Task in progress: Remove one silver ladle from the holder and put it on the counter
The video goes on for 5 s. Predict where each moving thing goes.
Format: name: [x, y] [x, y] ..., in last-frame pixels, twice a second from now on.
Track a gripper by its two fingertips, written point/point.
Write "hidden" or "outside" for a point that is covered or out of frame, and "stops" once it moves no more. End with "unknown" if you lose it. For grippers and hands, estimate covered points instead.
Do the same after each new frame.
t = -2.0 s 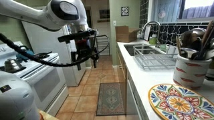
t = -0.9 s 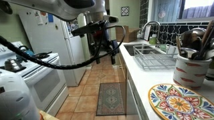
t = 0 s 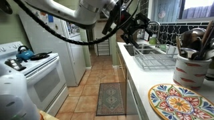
silver ladle with black handle: [189, 65] [189, 65] [189, 65] [189, 65] [189, 65] [189, 65] [189, 65] [190, 64] [190, 62] [191, 56] [194, 42]
gripper: [152, 35]/[139, 47] [167, 35]/[154, 50] [167, 34]/[154, 49] [168, 33]/[156, 49] [176, 33]/[165, 50] [182, 40]/[171, 57] [191, 42]/[182, 55] [190, 45]/[188, 48] [190, 45]/[189, 45] [190, 37]/[190, 38] [190, 20]/[190, 21]

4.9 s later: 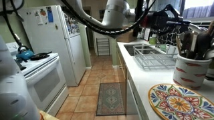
silver ladle with black handle: [193, 44] [197, 31] [199, 18] [183, 19] [177, 29] [172, 50] [166, 73] [167, 80] [168, 87] [170, 93] [171, 94]
colorful floral plate: [182, 105] [182, 105] [182, 105] [182, 105] [182, 105] [182, 105] [182, 105] [182, 105] [182, 106] [180, 106] [173, 107]
gripper: [190, 23]/[190, 24] [190, 4]/[190, 6] outside outside outside [191, 34]/[190, 35] [193, 62]/[192, 62] [195, 86]/[193, 86] [198, 104]/[196, 104] [200, 106]/[199, 106] [207, 110]/[194, 104]

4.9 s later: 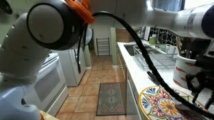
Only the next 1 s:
gripper: [206, 109]/[195, 104] outside/[192, 94] outside/[198, 57]

